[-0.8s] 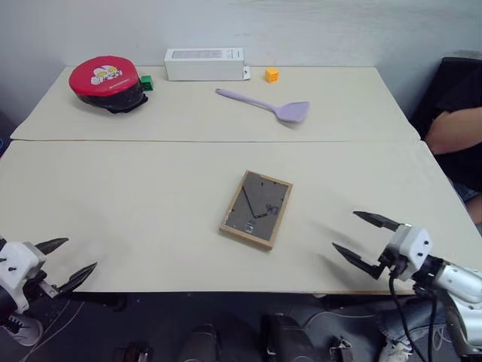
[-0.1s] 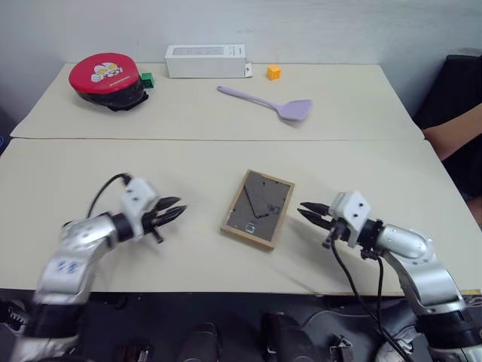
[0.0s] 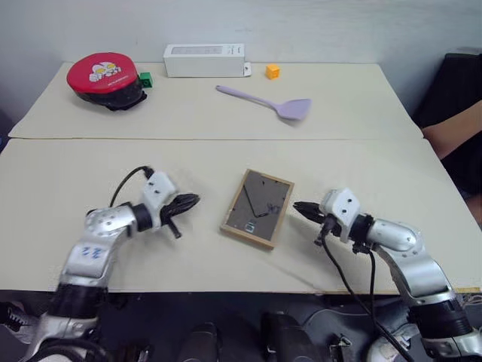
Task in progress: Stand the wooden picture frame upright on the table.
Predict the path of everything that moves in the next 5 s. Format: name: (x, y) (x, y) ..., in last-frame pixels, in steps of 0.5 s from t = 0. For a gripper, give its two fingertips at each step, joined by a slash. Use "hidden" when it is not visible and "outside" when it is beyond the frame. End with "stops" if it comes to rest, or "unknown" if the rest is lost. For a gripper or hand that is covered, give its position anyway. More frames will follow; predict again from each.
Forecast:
wooden picture frame: (257, 209) (247, 207) (233, 212) (228, 211) (226, 209) (226, 204) (224, 197) (222, 190) (216, 193) (213, 201) (220, 197)
left gripper: (198, 196)/(200, 199) (219, 204)/(220, 206) (188, 214)/(190, 217) (193, 223)/(197, 224) (207, 226)/(213, 222) (217, 219)/(223, 215) (216, 217)/(221, 213) (216, 215)/(220, 211) (208, 217)/(212, 214) (202, 218)/(207, 214) (211, 209)/(217, 205)
right gripper: (294, 203)/(293, 206) (275, 204)/(274, 207) (269, 210)/(268, 212) (260, 214)/(260, 216) (254, 216)/(253, 219) (251, 214)/(249, 219) (242, 202)/(237, 219) (233, 189)/(225, 220) (249, 177)/(241, 217) (267, 170)/(262, 210) (245, 171)/(243, 197)

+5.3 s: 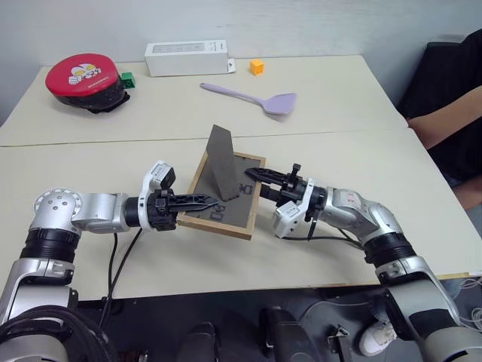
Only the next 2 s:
wooden picture frame: (223, 194) (244, 173) (264, 153) (261, 160) (264, 158)
left gripper: (214, 205)/(220, 201) (186, 189)/(198, 200) (159, 173)/(177, 200) (168, 173)/(185, 204) (151, 196)/(169, 225)
right gripper: (245, 171)/(246, 186) (259, 174)/(254, 186) (271, 176)/(262, 185) (270, 183)/(262, 191) (305, 189)/(294, 219)

